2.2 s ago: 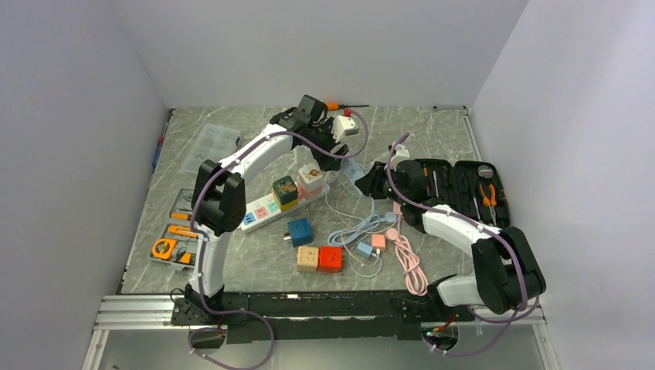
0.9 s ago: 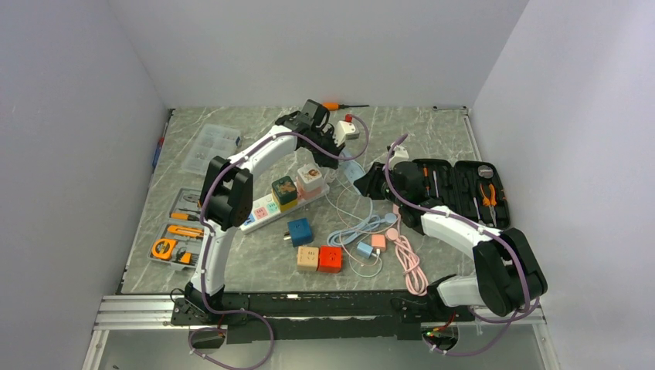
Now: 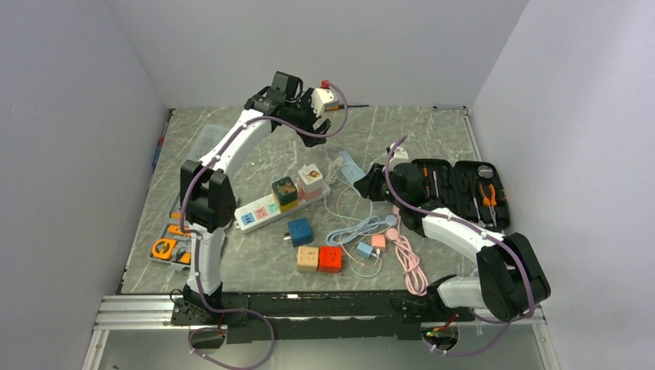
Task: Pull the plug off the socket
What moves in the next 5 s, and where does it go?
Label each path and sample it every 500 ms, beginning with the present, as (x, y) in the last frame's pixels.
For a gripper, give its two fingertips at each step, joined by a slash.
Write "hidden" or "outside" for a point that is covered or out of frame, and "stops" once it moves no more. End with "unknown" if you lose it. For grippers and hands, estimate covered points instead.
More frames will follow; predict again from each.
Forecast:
robot's left gripper: (317, 121)/(326, 142) (334, 144)/(339, 161) (330, 153)/(334, 167) (335, 160)/(338, 176) (336, 160)/(340, 179) (322, 144)/(325, 166) (325, 141)/(330, 164) (323, 144)/(328, 167) (329, 152)/(334, 175) (326, 154)/(330, 176) (319, 146)/(325, 169)

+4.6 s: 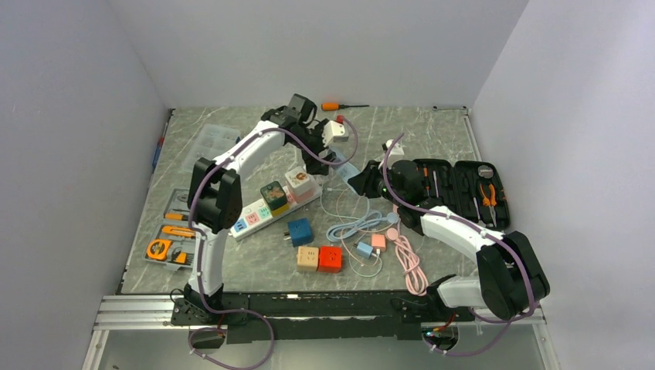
robot's left gripper: (324, 151)/(328, 174) (321, 147)/(327, 170) (325, 148)/(331, 172) (335, 146)/(334, 173) (347, 153)/(342, 174) (348, 165)/(345, 174) (344, 163)/(343, 164) (345, 163)/(345, 164) (349, 148)/(346, 171) (333, 166)/(335, 188) (347, 141)/(348, 164)

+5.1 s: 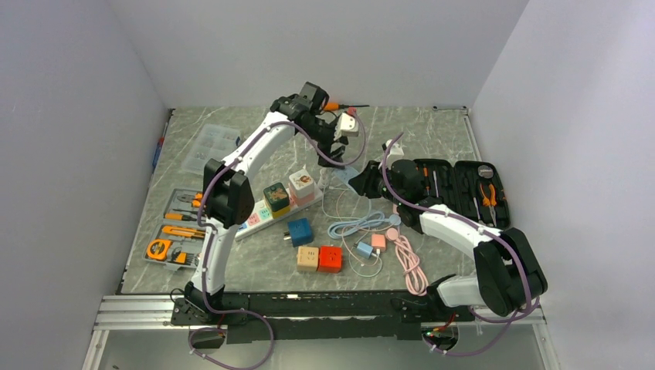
robot's left gripper: (348, 146)/(345, 169) (347, 164)/(342, 183) (345, 163)/(343, 173) (344, 165)/(344, 165) (345, 168)/(345, 168) (337, 185)/(337, 185) (334, 180)/(334, 181) (327, 216)/(322, 233) (334, 208)/(329, 226) (339, 204)/(339, 204) (359, 184)/(359, 184)

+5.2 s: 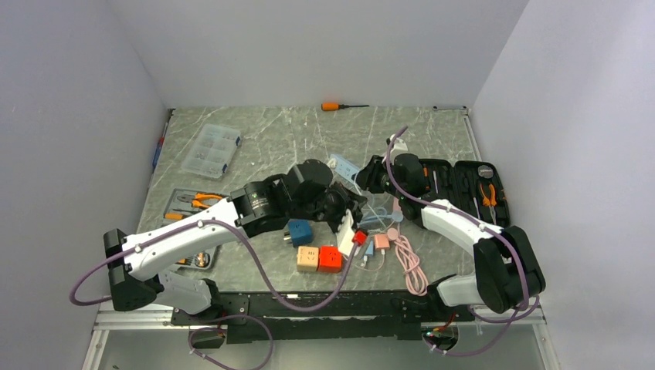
robot's left gripper: (366, 201)/(366, 201) (357, 239)/(357, 239) (339, 241)/(324, 274) (338, 146)/(347, 174) (336, 159)/(346, 173) (333, 150)/(339, 161) (339, 141)/(343, 155) (336, 158)/(337, 168) (336, 161)/(336, 161) (335, 165)/(335, 165) (336, 201)/(336, 201)

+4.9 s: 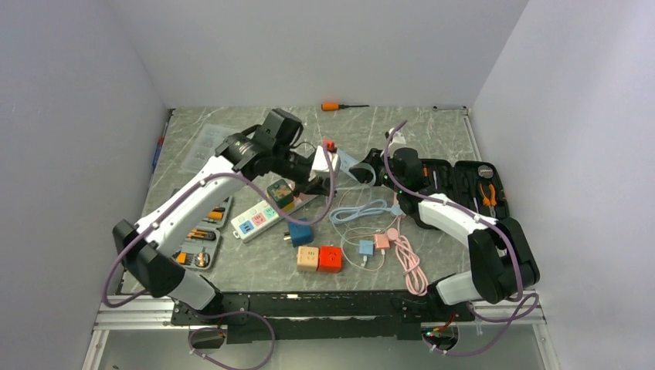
light blue power strip: (352, 166) (348, 163) (350, 163) (351, 163) (349, 160) (346, 160) (342, 163) (337, 165) (339, 168) (335, 174) (336, 178)
white power strip: (278, 210) (278, 210) (278, 210) (278, 209) (276, 208) (276, 209) (272, 213) (268, 212) (266, 210) (265, 216) (261, 219)
white plug: hidden (327, 155) hidden hidden hidden hidden hidden hidden hidden (310, 167) (312, 167)
dark green cube adapter: (279, 192) (279, 192) (279, 192) (279, 192) (276, 193) (275, 195) (272, 197) (270, 198) (277, 207) (289, 220) (288, 225)
yellow cube adapter: (283, 203) (283, 203) (283, 203) (282, 203) (280, 204) (279, 205) (276, 207) (272, 207) (271, 207) (276, 215) (273, 219)
white cube adapter: hidden hidden hidden hidden (301, 176) (298, 177) (296, 179) (294, 180) (301, 189) (309, 198) (306, 202)
pink cube adapter: (305, 189) hidden hidden (305, 189) (303, 187) (301, 188) (298, 190) (294, 190) (293, 191) stops
light blue coiled cable: (362, 212) (362, 211) (362, 210) (362, 209) (361, 208) (361, 209) (358, 213) (354, 218) (351, 219) (351, 219) (348, 223)
robot's left gripper: (335, 195)/(335, 195) (343, 221)/(343, 221) (367, 199)/(360, 230) (328, 167)/(330, 198) (310, 149)/(324, 166) (322, 154)/(331, 167) (321, 161)/(322, 163) (315, 162)/(316, 163) (315, 162)/(315, 163) (324, 158)/(324, 158) (313, 158)/(314, 160)
robot's right gripper: (350, 168)/(356, 168) (351, 166)/(357, 167) (351, 166)/(357, 166) (351, 166)/(357, 166) (350, 164)/(356, 163) (348, 165)/(354, 164) (345, 169)/(351, 168) (335, 173)/(346, 172) (322, 163)/(333, 160) (321, 169)/(329, 165) (321, 180)/(326, 178)

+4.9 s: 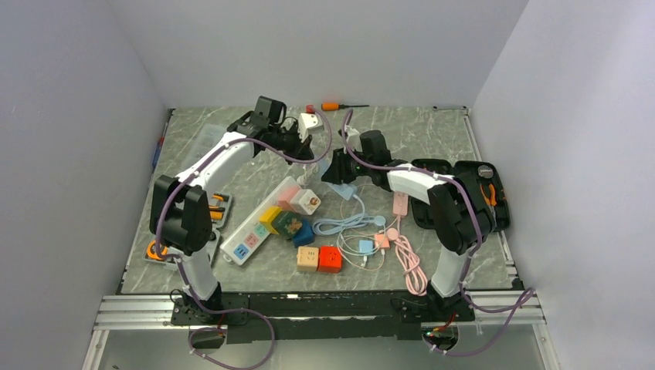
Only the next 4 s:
light blue power strip: (336, 179) (337, 171) (336, 169) (336, 169) (333, 166) (330, 164) (330, 159) (333, 155) (335, 151)
white power strip: (261, 220) (263, 217) (262, 217) (261, 217) (261, 216) (259, 215) (260, 209) (262, 202) (265, 196)
white plug: (312, 168) (315, 160) (316, 157) (316, 155) (314, 154) (311, 152) (313, 147) (316, 142) (319, 136)
dark green cube adapter: (288, 224) (289, 233) (288, 237) (285, 241) (285, 240) (284, 239) (284, 234) (285, 229) (286, 224)
white cube adapter: (306, 201) (310, 210) (310, 215) (308, 219) (307, 219) (304, 216) (305, 212) (308, 209) (311, 206)
robot's left gripper: (314, 158)/(314, 158) (308, 146)/(311, 166) (312, 163)/(310, 179) (315, 167)/(314, 171) (315, 166)/(314, 169) (312, 164)/(311, 168) (310, 163)/(310, 166) (324, 153)/(325, 154) (325, 146)/(325, 146)
robot's right gripper: (322, 179)/(327, 177) (325, 171)/(330, 169) (326, 167)/(331, 165) (324, 165)/(329, 163) (322, 165)/(327, 163) (319, 164)/(324, 162) (319, 163)/(324, 162) (327, 158)/(331, 158) (325, 151)/(329, 150)

